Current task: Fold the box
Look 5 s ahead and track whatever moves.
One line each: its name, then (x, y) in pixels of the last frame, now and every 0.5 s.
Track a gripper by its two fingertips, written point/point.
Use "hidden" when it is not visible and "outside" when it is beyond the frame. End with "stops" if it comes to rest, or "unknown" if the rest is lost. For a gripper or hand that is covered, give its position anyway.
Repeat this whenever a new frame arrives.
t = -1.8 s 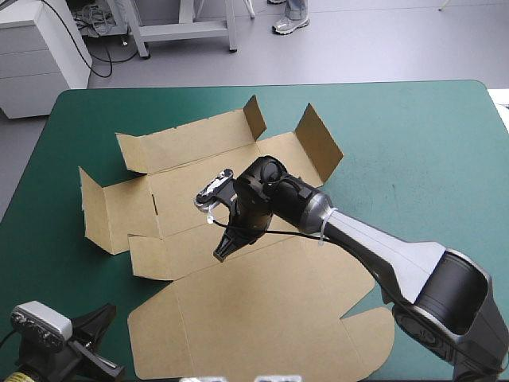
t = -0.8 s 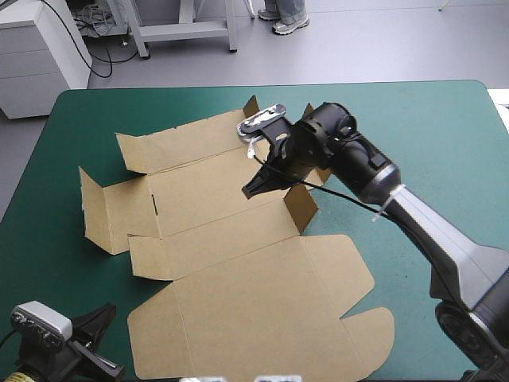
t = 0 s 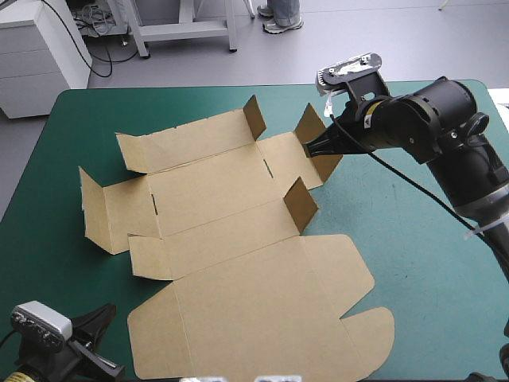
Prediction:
brown cardboard box: (237, 251) (237, 251) (237, 251) (237, 251) (237, 251) (237, 251) (237, 251) (237, 251) (240, 251) (255, 250) (278, 250)
right gripper: (328, 138)/(337, 134) (315, 149)/(330, 142) (302, 160)/(323, 150) (294, 176)/(318, 165) (295, 195)/(317, 183) (292, 207)/(314, 195) (292, 212)/(310, 202) (294, 212)/(305, 205) (297, 209)/(302, 206) (303, 204)/(307, 202) (311, 197)/(313, 194)

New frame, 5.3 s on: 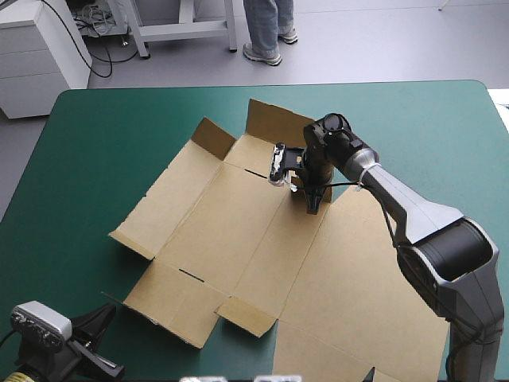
brown cardboard box: (285, 251) (271, 260) stops
left gripper: (109, 304)/(115, 307) (109, 304)/(115, 307) (109, 304)/(115, 307) (109, 304)/(115, 307) (109, 304)/(115, 307) (109, 304)/(115, 307) (109, 304)/(115, 307) (109, 304)/(115, 307) (106, 302)/(118, 307) (100, 299)/(128, 312) (99, 287)/(128, 299)
right gripper: (310, 193)/(312, 190) (285, 194)/(286, 190) (279, 175)/(280, 166) (274, 155)/(275, 142) (268, 135)/(270, 117) (321, 169)/(328, 152) (373, 205)/(386, 189) (407, 277)/(413, 273) (414, 309)/(420, 306) stops

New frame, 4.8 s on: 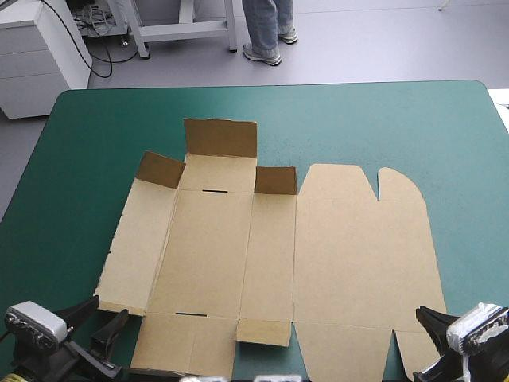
brown cardboard box: (271, 259) (271, 259) (271, 259) (271, 259) (271, 259) (271, 259) (272, 259) (273, 259) (274, 255) (273, 245) (276, 239)
left gripper: (98, 297)/(126, 310) (102, 270)/(131, 281) (120, 247)/(144, 260) (120, 240)/(131, 252) (115, 237)/(111, 247) (127, 251)/(118, 259) (138, 261)/(129, 266) (145, 264)/(140, 267) (151, 250)/(147, 252) (157, 212)/(154, 214) (171, 178)/(168, 179)

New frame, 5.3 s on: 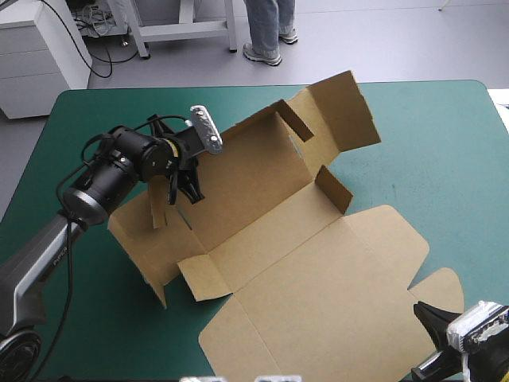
brown cardboard box: (287, 244) (275, 255) (274, 264) (274, 266) (274, 266) (274, 266) (274, 266) (274, 266) (274, 266) (272, 267) (268, 269)
left gripper: (193, 167)/(191, 165) (230, 162)/(229, 157) (231, 177)/(231, 173) (231, 183)/(231, 178) stops
right gripper: (414, 305)/(420, 302) (414, 305)/(420, 302) (415, 305)/(420, 301) (413, 306)/(433, 295) (419, 268)/(444, 256) (403, 190)/(431, 181) (383, 128)/(415, 122) (368, 138)/(397, 132) (352, 147)/(380, 142) (351, 168)/(374, 158) (352, 191)/(371, 176)

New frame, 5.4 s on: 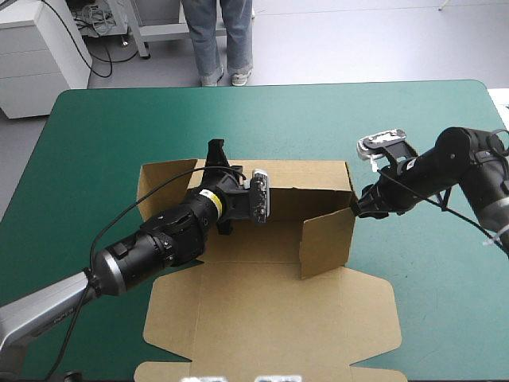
brown cardboard box: (266, 271) (266, 271) (266, 271) (264, 271) (263, 270) (273, 270) (275, 264) (276, 262) (280, 260) (283, 263) (286, 266)
left gripper: (232, 183)/(231, 178) (231, 184)/(230, 180) (232, 184)/(232, 179) (233, 184)/(233, 180) (240, 198)/(242, 175) (249, 212)/(251, 175) (252, 219)/(253, 176) (249, 219)/(246, 175) (246, 208)/(230, 169) (179, 186)/(187, 178) (113, 173)/(143, 194)
right gripper: (353, 208)/(368, 190) (351, 235)/(368, 215) (342, 229)/(361, 214) (331, 221)/(352, 213) (331, 217)/(344, 213) (331, 207)/(339, 205) (328, 191)/(335, 189) (329, 183)/(335, 182) (337, 173)/(343, 171) (329, 173)/(334, 172) (321, 175)/(325, 174)

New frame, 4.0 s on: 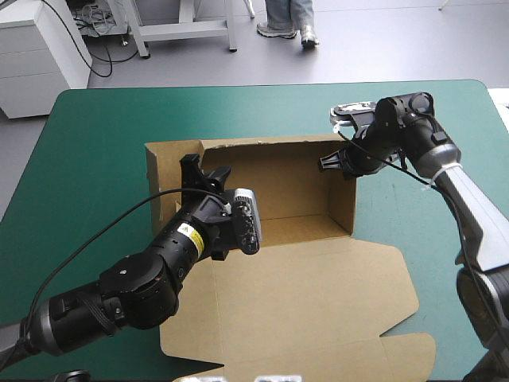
brown cardboard box: (280, 260) (283, 263) (286, 266) (286, 265) (287, 264) (287, 264) (288, 263) (297, 251) (319, 217) (321, 211) (319, 211)
left gripper: (246, 207)/(229, 168) (173, 184)/(183, 179) (112, 180)/(141, 200) (108, 252)/(123, 256) (118, 273)/(124, 276) (119, 281)/(125, 285) (123, 286)/(129, 290) (123, 286)/(129, 290) (122, 283)/(134, 290) (120, 271)/(150, 286) (113, 247)/(142, 259)
right gripper: (338, 172)/(344, 170) (328, 174)/(334, 172) (321, 175)/(325, 174) (320, 175)/(327, 172) (318, 168)/(332, 162) (319, 152)/(337, 145) (317, 180)/(330, 174) (335, 163)/(340, 161) (382, 123)/(388, 121) (394, 119)/(400, 118) (393, 120)/(399, 118)

